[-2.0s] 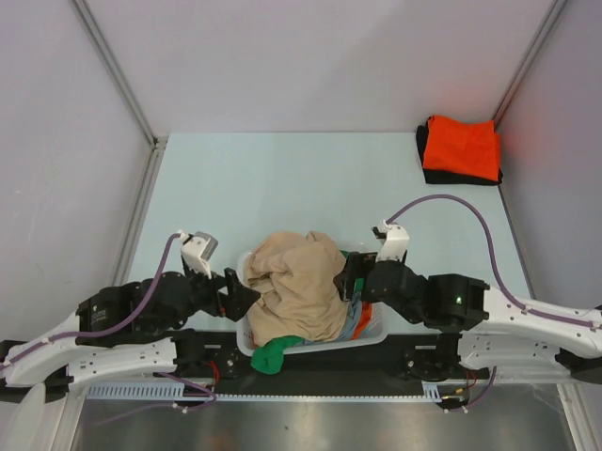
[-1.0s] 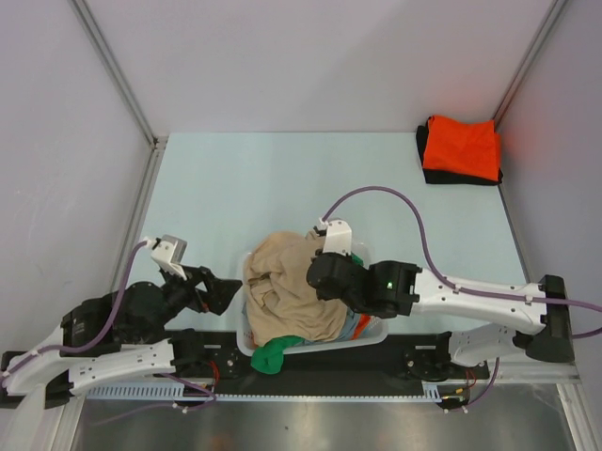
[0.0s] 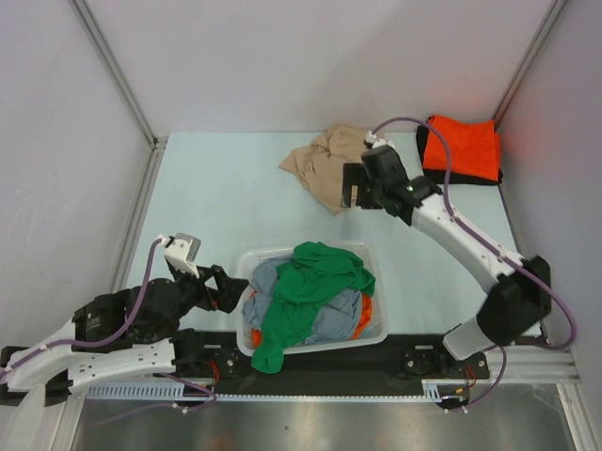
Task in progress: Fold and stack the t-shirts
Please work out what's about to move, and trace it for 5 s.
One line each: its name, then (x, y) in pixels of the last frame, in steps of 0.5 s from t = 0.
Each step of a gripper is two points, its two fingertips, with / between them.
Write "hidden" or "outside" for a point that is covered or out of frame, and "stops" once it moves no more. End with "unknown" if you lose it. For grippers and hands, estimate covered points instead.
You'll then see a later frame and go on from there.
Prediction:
white laundry basket of clothes: (311, 299) (314, 297) (348, 277) (460, 229) (473, 239) (486, 249) (497, 255) (511, 254) stops
robot's left gripper: (216, 269)/(247, 279) (218, 270)/(250, 279) (216, 269)/(248, 278) (217, 270)/(249, 279) (217, 270)/(249, 279) (218, 270)/(249, 279) (218, 269)/(250, 278) (214, 268)/(249, 275) (212, 263)/(248, 268) stops
robot's right gripper: (344, 197)/(374, 197) (361, 264)/(383, 266) (408, 263)/(412, 265) (506, 269)/(508, 274) (529, 284)/(530, 312) (535, 216)/(543, 254) (363, 236)/(394, 248) (419, 252)/(444, 273) (337, 221)/(367, 227) (321, 212)/(344, 212) (351, 218)/(351, 218)

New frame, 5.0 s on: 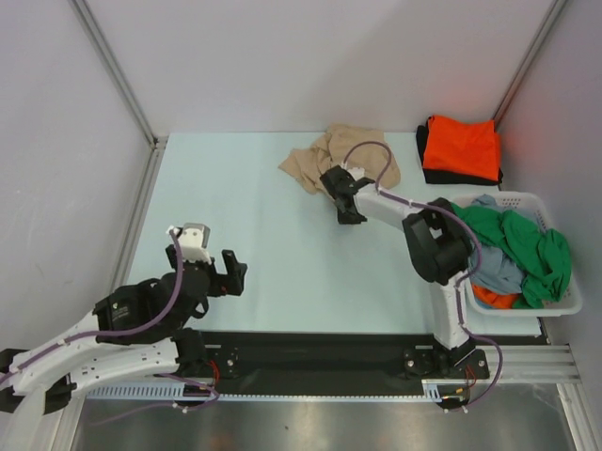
tan t-shirt: (345, 166) (357, 204) (357, 204) (357, 204) (356, 203) (352, 201) (348, 202) (328, 180) (308, 228) (309, 234) (309, 235)
robot's left gripper: (209, 261)/(245, 264) (255, 256)/(287, 257) (277, 227)/(302, 220) (289, 207)/(306, 202) (302, 201)/(302, 201) (286, 183)/(286, 183) (272, 193)/(272, 193) (241, 156)/(241, 156) (213, 176)/(213, 176) (220, 224)/(220, 224) (219, 233)/(219, 233)
robot's right gripper: (354, 222)/(354, 222) (375, 274)/(406, 280) (361, 285)/(389, 291) (360, 278)/(385, 285) (360, 275)/(383, 283) (356, 264)/(380, 273) (366, 256)/(368, 257) (396, 174)/(396, 174) (380, 183)/(402, 182) (369, 228)/(389, 232) (350, 210)/(367, 213)

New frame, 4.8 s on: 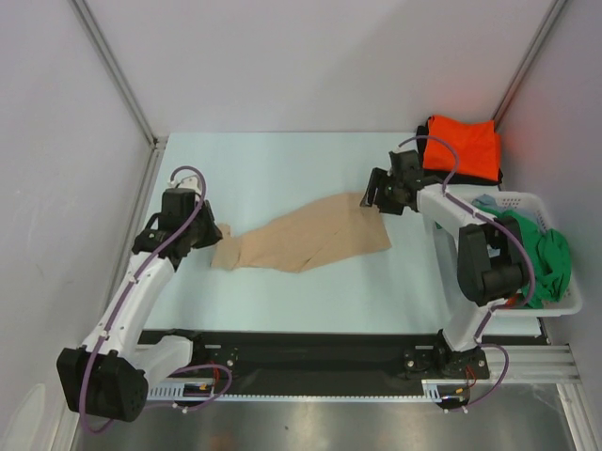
tan t-shirt: (309, 235) (309, 235) (309, 235) (309, 234) (305, 220) (311, 239) (298, 271) (302, 268) (317, 251) stops
robot's left gripper: (219, 233)/(219, 233) (219, 232)/(219, 232) (219, 232)/(219, 232) (219, 232)/(219, 232) (200, 210)/(200, 210) (113, 185)/(113, 185) (10, 195)/(10, 195) (206, 118)/(207, 118) (227, 168)/(248, 156) (210, 186)/(236, 176) (247, 302)/(275, 303)
robot's right gripper: (362, 205)/(379, 210) (346, 217)/(363, 219) (356, 216)/(363, 217) (360, 218)/(360, 218) (387, 188)/(387, 188) (472, 187)/(472, 187) (552, 175)/(552, 175) (427, 167)/(427, 167) (390, 156)/(405, 162) (382, 194)/(401, 200) (378, 252)/(403, 261)

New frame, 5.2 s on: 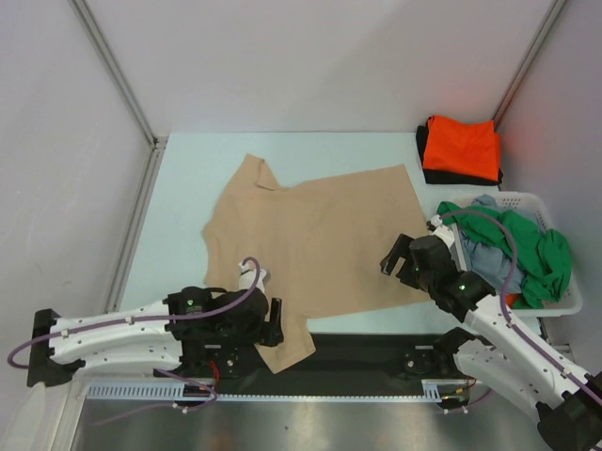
tan t-shirt: (317, 249) (317, 249) (317, 249) (317, 249) (317, 249) (317, 248) (317, 247) (316, 245) (311, 236) (310, 232) (310, 231)
robot's left gripper: (252, 332)/(282, 337) (259, 343)/(290, 347) (271, 342)/(290, 346) (273, 348)/(288, 354) (275, 350)/(275, 350) (263, 333)/(263, 333) (246, 325)/(246, 325) (239, 305)/(239, 305) (231, 258)/(231, 258) (224, 229)/(224, 229) (204, 221)/(226, 215)
robot's right gripper: (382, 262)/(409, 274) (382, 267)/(409, 278) (383, 270)/(410, 282) (389, 274)/(416, 287) (393, 278)/(419, 292) (418, 290)/(434, 306) (422, 287)/(425, 291) (420, 286)/(420, 286) (408, 247)/(408, 247) (407, 228)/(407, 228) (407, 193)/(424, 202)

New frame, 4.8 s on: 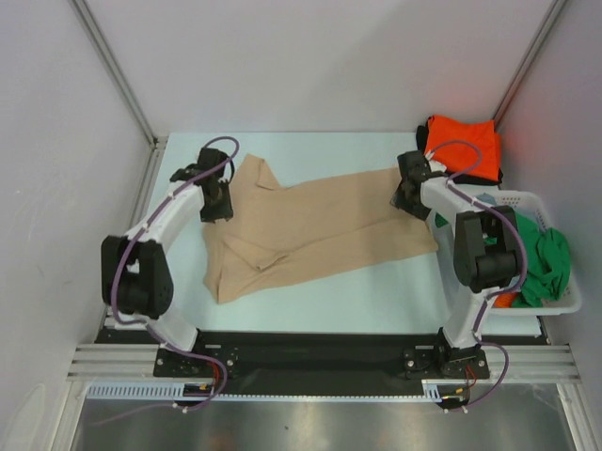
tan t-shirt: (310, 231) (310, 231) (310, 231) (310, 231) (308, 215) (301, 226) (301, 234) stops
robot's left gripper: (215, 221)/(225, 219) (207, 258)/(225, 247) (218, 300)/(237, 283) (217, 300)/(233, 285) (207, 254)/(207, 254) (184, 253)/(184, 253) (174, 272)/(188, 252) (182, 184)/(202, 171) (218, 145)/(233, 134) (240, 155)/(253, 145) (252, 155)/(259, 149)
robot's right gripper: (402, 207)/(418, 216) (395, 230)/(414, 239) (398, 258)/(419, 271) (403, 247)/(420, 259) (409, 239)/(409, 239) (394, 259)/(394, 259) (400, 269)/(417, 279) (379, 234)/(396, 241) (361, 262)/(383, 265) (365, 259)/(383, 262) (368, 255)/(384, 258)

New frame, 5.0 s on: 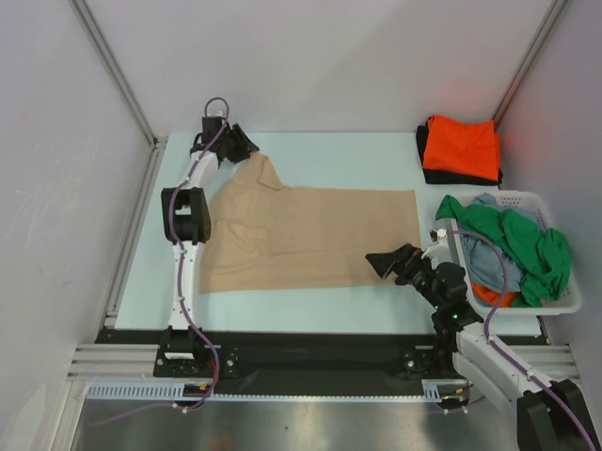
tan t-shirt: (301, 235) (301, 235) (301, 235) (301, 235) (301, 235) (301, 235) (302, 240) (305, 253) stops
robot's left gripper: (252, 155)/(259, 149) (260, 156)/(260, 156) (260, 156)/(260, 156) (260, 156)/(260, 156) (260, 156)/(260, 156) (253, 165)/(253, 165) (230, 174)/(230, 174) (215, 215)/(215, 215) (189, 256)/(214, 238) (194, 289)/(214, 267) (209, 270)/(210, 269)
robot's right gripper: (368, 255)/(384, 258) (367, 255)/(384, 260) (378, 161)/(404, 172) (407, 188)/(426, 195) (408, 190)/(415, 193) (412, 194)/(412, 194) (413, 202)/(413, 202) (420, 220)/(420, 220) (407, 229)/(436, 241) (398, 240)/(427, 249) (405, 240)/(405, 240)

